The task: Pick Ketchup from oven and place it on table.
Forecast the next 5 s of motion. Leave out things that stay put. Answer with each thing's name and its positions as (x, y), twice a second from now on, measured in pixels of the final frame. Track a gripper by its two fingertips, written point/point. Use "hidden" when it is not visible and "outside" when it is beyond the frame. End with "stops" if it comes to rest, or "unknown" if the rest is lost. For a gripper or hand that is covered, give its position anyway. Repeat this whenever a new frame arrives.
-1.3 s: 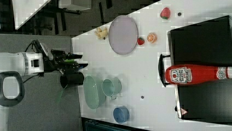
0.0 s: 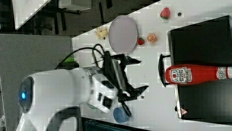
red ketchup bottle: (198, 74) (198, 74) (197, 74) (197, 75) (139, 64) (82, 55) (105, 60) (127, 66) (139, 70) (139, 72) (141, 73)
black robot gripper: (141, 62)/(149, 86) (157, 63)/(162, 86) (173, 64)/(175, 85) (189, 66)/(188, 85) (132, 57)/(137, 74) (76, 48)/(87, 63) (99, 55)/(109, 68) (122, 62)/(130, 72) (129, 62)/(137, 72) (117, 55)/(127, 66) (91, 52)/(100, 65)

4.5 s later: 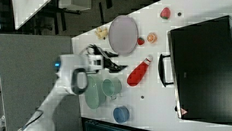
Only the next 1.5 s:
black robot gripper: (119, 55)/(128, 66) (92, 52)/(101, 65) (76, 52)/(85, 67) (76, 57)/(84, 73)

